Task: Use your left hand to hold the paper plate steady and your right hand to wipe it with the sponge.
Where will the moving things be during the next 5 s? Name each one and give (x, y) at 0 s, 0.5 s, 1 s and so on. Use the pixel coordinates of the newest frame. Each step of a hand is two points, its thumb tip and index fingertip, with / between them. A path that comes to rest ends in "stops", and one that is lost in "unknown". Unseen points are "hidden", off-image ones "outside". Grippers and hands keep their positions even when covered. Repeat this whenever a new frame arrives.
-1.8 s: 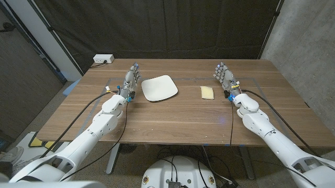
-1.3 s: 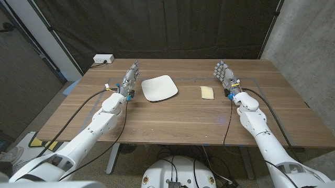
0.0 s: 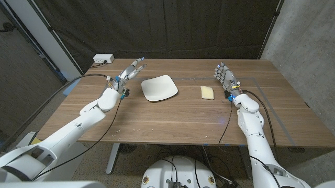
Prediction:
left robot hand: (146, 65)/(143, 58) (149, 71)/(148, 62) (151, 79)/(151, 68) (152, 85)/(153, 75) (153, 90)/(154, 80) (154, 93)/(155, 85) (155, 92)/(156, 87) (156, 92)/(156, 87) stops
right robot hand: (218, 66)/(221, 63) (218, 66)/(221, 63) (217, 66)/(221, 63) (217, 66)/(220, 63) (216, 66)/(220, 62) (216, 66)/(219, 62) (216, 66)/(219, 63) (215, 66)/(217, 62) (213, 67)/(213, 63) (212, 70)/(208, 67) (210, 74)/(205, 71)

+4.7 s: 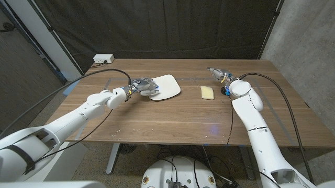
yellow sponge: (207, 92) (207, 92) (207, 92) (207, 92) hidden hidden hidden hidden hidden hidden (200, 84)
right robot hand: (211, 72)/(207, 68) (209, 75)/(203, 73) (206, 79)/(200, 78) (203, 83)/(198, 83) (202, 87)/(198, 86) (202, 91)/(201, 88) (202, 93)/(202, 89) (202, 93)/(203, 90) (201, 92)/(202, 87) (200, 89)/(201, 84) (199, 87)/(200, 81)

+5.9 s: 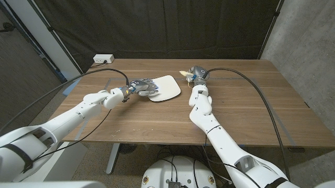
yellow sponge: (186, 74) (180, 74) (173, 73) (167, 74) (166, 77) (166, 79) (168, 81) (172, 83) (176, 86) (177, 87) (175, 85)
right robot hand: (187, 78)/(189, 72) (181, 77)/(182, 71) (175, 77)/(175, 70) (170, 77)/(169, 71) (168, 79)/(167, 74) (168, 81)/(167, 76) (170, 82)/(169, 77) (174, 84)/(173, 80) (178, 87)/(177, 83) (179, 88)/(177, 84) (177, 86)/(175, 82)

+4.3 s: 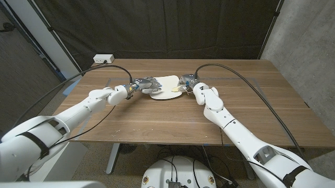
yellow sponge: (177, 88) (175, 86) (172, 84) (165, 79) (166, 80) (173, 81) (178, 80) (182, 75) (189, 68) (197, 68) (203, 72)
right robot hand: (180, 89)/(178, 85) (178, 87)/(176, 83) (174, 84)/(172, 80) (167, 80)/(165, 76) (169, 81)/(166, 77) (175, 81)/(173, 77) (180, 80)/(178, 76) (184, 76)/(182, 71) (191, 70)/(190, 64) (200, 70)/(200, 65) (205, 74)/(207, 69)

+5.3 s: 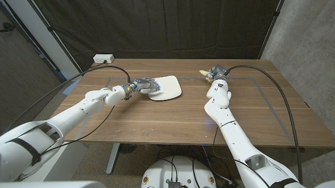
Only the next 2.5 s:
yellow sponge: (206, 74) (206, 79) (207, 83) stops
left robot hand: (160, 89)/(160, 86) (161, 86)/(163, 80) (161, 79)/(163, 71) (158, 70)/(160, 63) (153, 63)/(154, 57) (148, 57)/(148, 53)
right robot hand: (207, 77)/(209, 71) (207, 83)/(209, 77) (206, 84)/(205, 80) (204, 82)/(200, 78) (204, 76)/(199, 70) (205, 69)/(201, 61)

